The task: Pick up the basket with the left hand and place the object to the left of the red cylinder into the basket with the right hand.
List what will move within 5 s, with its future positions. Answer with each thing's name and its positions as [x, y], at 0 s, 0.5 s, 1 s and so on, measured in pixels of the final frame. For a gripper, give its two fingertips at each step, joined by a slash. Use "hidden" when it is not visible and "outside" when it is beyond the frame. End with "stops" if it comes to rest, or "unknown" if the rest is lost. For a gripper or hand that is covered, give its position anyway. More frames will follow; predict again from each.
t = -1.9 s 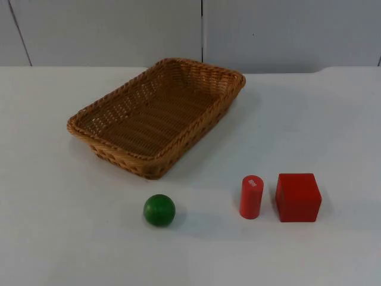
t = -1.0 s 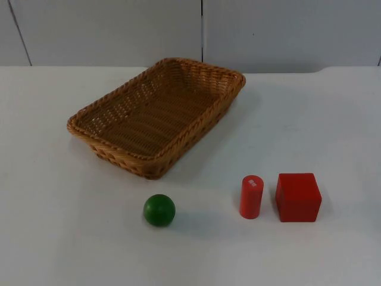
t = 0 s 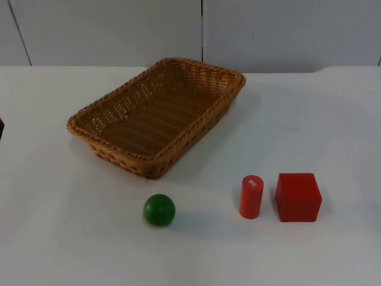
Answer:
brown wicker basket: [157, 116] [157, 116] [157, 116] [157, 116] [157, 116] [160, 105] [136, 7] [66, 25] [35, 64] [13, 108] [14, 110]
left gripper: outside [55, 77]/[12, 76] [112, 72]/[63, 71] [120, 94]/[89, 94] [128, 117]/[114, 117] [127, 102]/[119, 103] outside [8, 41]/[0, 42] outside outside outside

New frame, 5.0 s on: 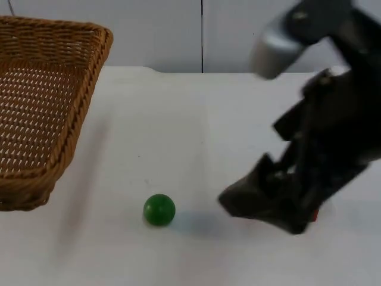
green ball: [160, 210] [160, 210] [160, 210] hidden hidden hidden [71, 16] [55, 64] [64, 86] [64, 84] [66, 81]
right gripper: [222, 201]/[276, 129] [160, 237]/[195, 184] [143, 238]/[173, 191] [146, 218]/[166, 191] [120, 142]/[144, 118] [95, 65]/[122, 44] [52, 35]/[83, 9] [18, 68]/[73, 21] outside outside [309, 16]/[351, 0]

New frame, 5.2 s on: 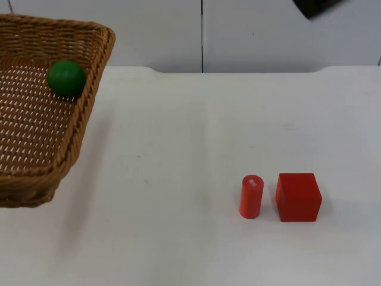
brown wicker basket: [18, 108] [77, 122] [125, 148] [129, 150] stops
green ball: [67, 79] [126, 94] [171, 127] stops
left gripper: outside [26, 129]/[16, 132] [90, 155]/[81, 159] [104, 153]/[74, 166] [82, 95]/[25, 104] outside outside outside outside outside outside

